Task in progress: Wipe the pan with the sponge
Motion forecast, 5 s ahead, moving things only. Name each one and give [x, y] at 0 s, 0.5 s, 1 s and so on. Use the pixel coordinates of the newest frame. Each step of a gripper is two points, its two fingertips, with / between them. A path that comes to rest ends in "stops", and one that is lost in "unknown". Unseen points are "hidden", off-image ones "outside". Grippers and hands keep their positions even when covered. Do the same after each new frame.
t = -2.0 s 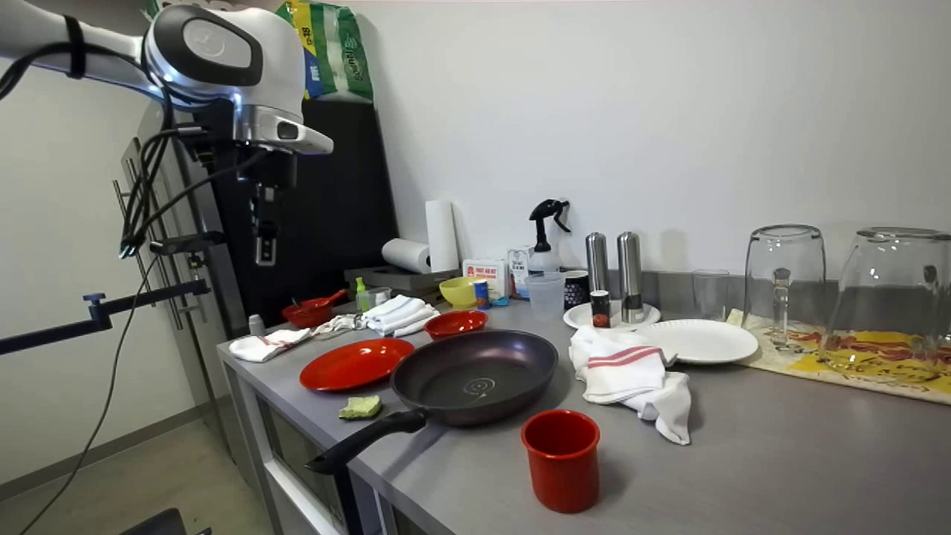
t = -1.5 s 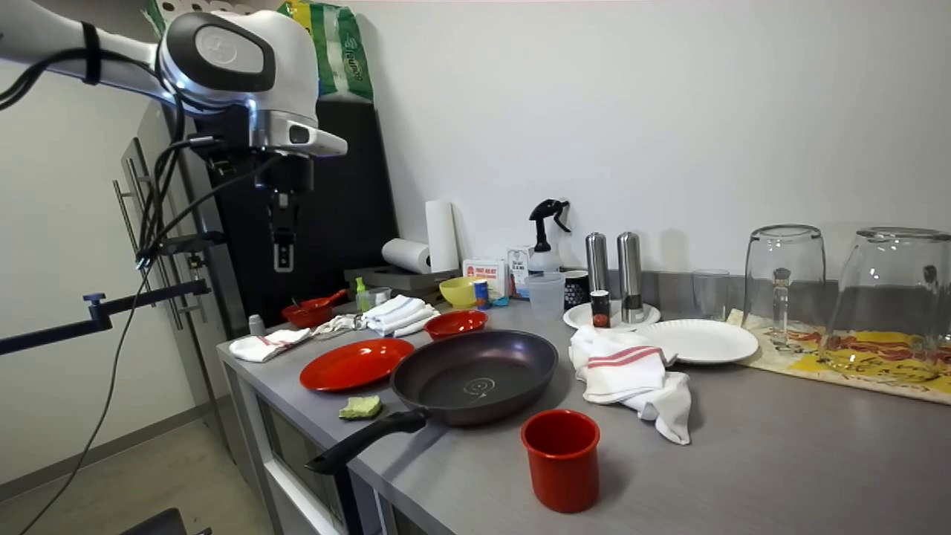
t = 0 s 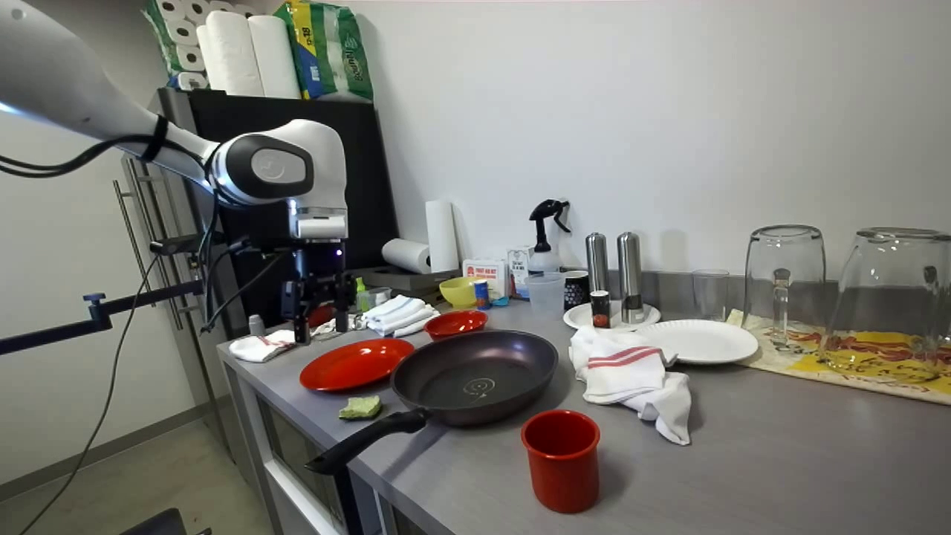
gripper: [307, 345]/[343, 332] [311, 372]/[345, 353] [308, 399]/[341, 376] [315, 403]/[343, 379] [334, 409]/[356, 385] [359, 404]/[377, 381] [364, 414]/[381, 391] [360, 414]/[378, 391] [350, 415]/[371, 392] [341, 420]/[364, 396] [342, 422]/[366, 397]

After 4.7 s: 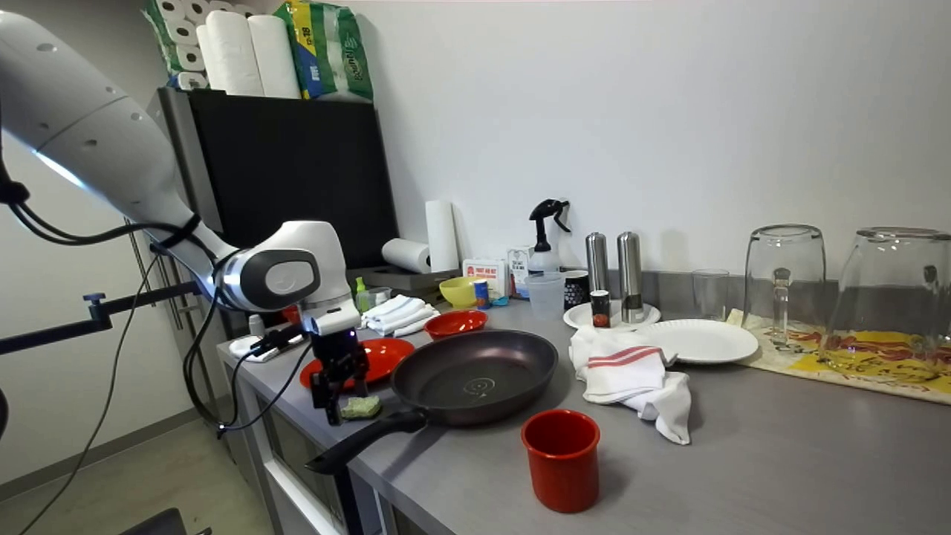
yellow-green sponge: [360, 407] [360, 407] [360, 407] [360, 407] [360, 407] [360, 406] [362, 405] [368, 400] [370, 384] [358, 340] [342, 294]
gripper: [340, 423]/[363, 398] [343, 421]/[366, 395] [344, 419]/[367, 393] [348, 424]/[367, 401] [355, 424]/[369, 407] [357, 422]/[369, 407] [357, 422]/[368, 406] [365, 415]/[376, 399] [369, 397]/[379, 383] [353, 347]/[365, 336] [336, 302]/[349, 293]

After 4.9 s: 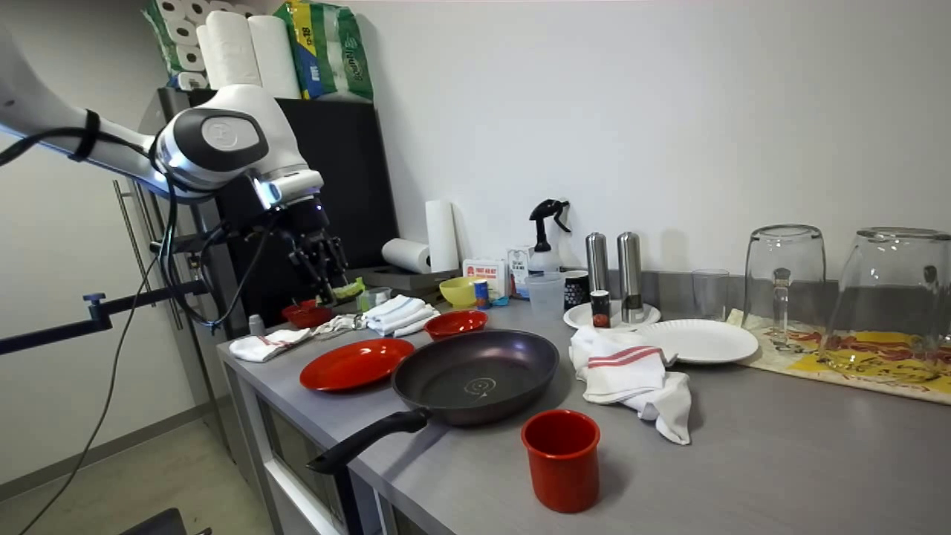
yellow-green sponge: [339, 294] [361, 293] [407, 297] [444, 286] [458, 302] [459, 318] [457, 340] [455, 362] [459, 370] stops
gripper: [336, 304]/[349, 295] [358, 305]/[371, 297] [402, 309]/[414, 301] [440, 297]/[450, 289] [454, 313]/[464, 305] [454, 330]/[465, 321] [452, 351]/[463, 343] [450, 373]/[461, 365] [455, 381]/[466, 372] stops

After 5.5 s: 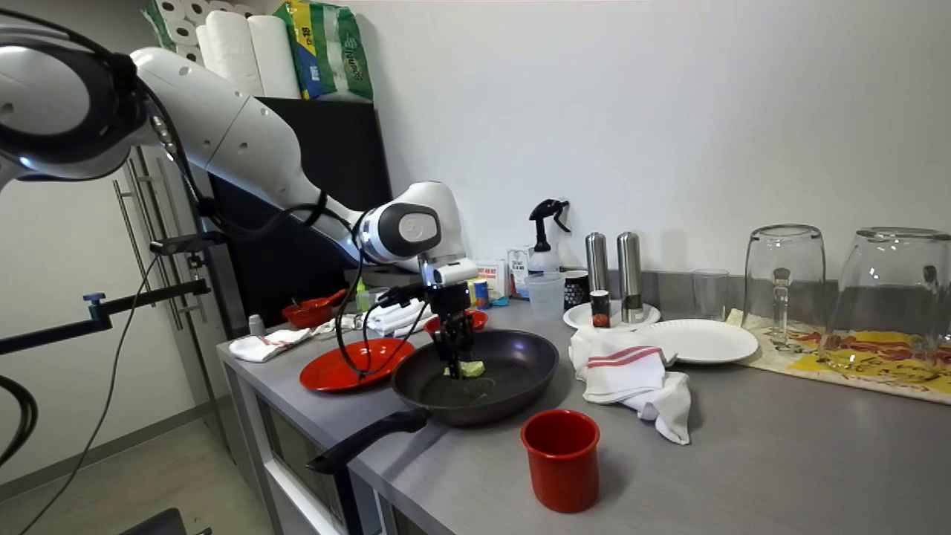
yellow-green sponge: [464, 370] [464, 370] [466, 376] [480, 382] [494, 377] [506, 374] [512, 372] [486, 365] [471, 361] [484, 369] [500, 378]
gripper: [459, 381]/[470, 372] [459, 381]/[470, 372] [460, 383]/[471, 374] [477, 393]/[486, 381] [489, 388]/[498, 376] [505, 386]/[513, 374] [510, 385]/[518, 373] [484, 376]/[491, 364] [467, 373]/[473, 362] [479, 381]/[486, 370] [496, 389]/[504, 379]

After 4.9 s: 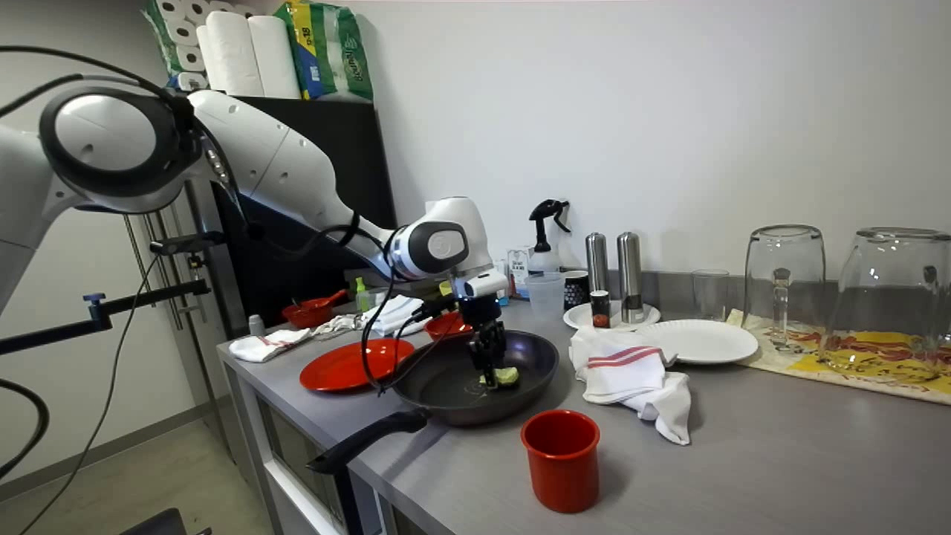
yellow-green sponge: [499, 377] [504, 382] [502, 386] [498, 390] [493, 393] [487, 391] [475, 378] [471, 371] [478, 374] [485, 377] [492, 382]
gripper: [495, 388]/[503, 378] [499, 392]/[509, 382] [496, 397]/[509, 385] [490, 409]/[507, 397] [485, 415]/[503, 403] [481, 407]/[498, 395] [469, 388]/[481, 376] [462, 379]/[470, 368] [460, 376]/[467, 366] [476, 383]/[483, 372] [492, 398]/[502, 385]

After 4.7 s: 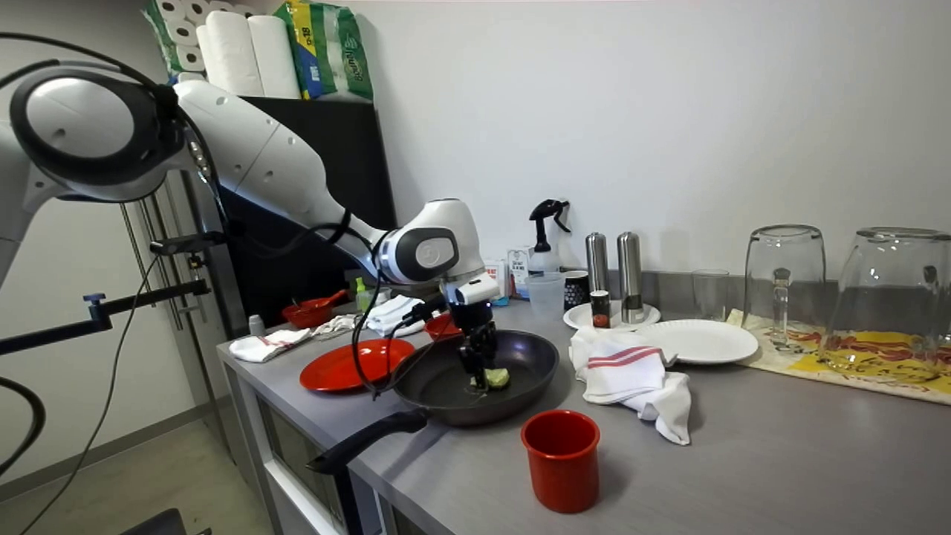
yellow-green sponge: [489, 379] [495, 385] [501, 391] [487, 384] [473, 378] [460, 372] [450, 385] [440, 394] [441, 396] [462, 398] [479, 396]
gripper: [485, 390]/[494, 378] [496, 403]/[507, 390] [498, 406]/[510, 393] [474, 389]/[483, 377] [459, 380]/[466, 369] [457, 383]/[465, 372] [445, 396]/[455, 386] [434, 407]/[446, 396] [431, 411]/[445, 400] [456, 414]/[472, 401] [475, 412]/[491, 398]

